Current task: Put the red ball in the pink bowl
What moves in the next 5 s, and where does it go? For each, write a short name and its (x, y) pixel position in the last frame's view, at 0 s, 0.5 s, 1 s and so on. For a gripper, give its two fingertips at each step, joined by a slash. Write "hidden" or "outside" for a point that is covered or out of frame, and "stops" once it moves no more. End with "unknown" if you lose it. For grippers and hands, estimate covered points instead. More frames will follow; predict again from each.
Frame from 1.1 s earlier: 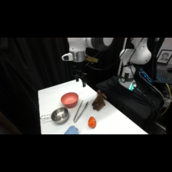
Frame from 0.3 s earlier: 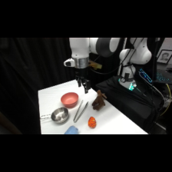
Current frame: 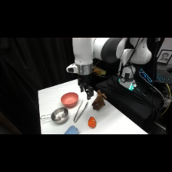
red-orange bumpy ball: (92, 122) (92, 122) (92, 122) (92, 122) (92, 122) (92, 122) (94, 121) (97, 119) (97, 115) (95, 108) (88, 99)
gripper: (82, 91)/(89, 99) (84, 98)/(90, 107) (86, 106)/(93, 116) (88, 112)/(94, 122) (88, 116)/(94, 127) (87, 118)/(93, 129) (90, 120)/(94, 126) (96, 121)/(96, 122) (97, 116)/(97, 117) (95, 108)/(95, 109) (87, 100)/(87, 101)

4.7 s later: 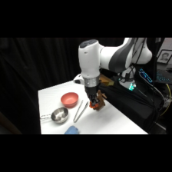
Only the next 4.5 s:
red-orange bumpy ball: (94, 105) (82, 95) (73, 87) (69, 86) (66, 87) (67, 91) (67, 94) (68, 98) (68, 100) (68, 100)
gripper: (92, 104)/(93, 105) (81, 95)/(82, 96) (73, 89)/(73, 89) (68, 87)/(68, 87) (66, 88)/(66, 89) (65, 92)/(65, 92) (66, 95)/(66, 96) (67, 97)/(67, 99) (67, 96)/(66, 102) (66, 91)/(66, 97)

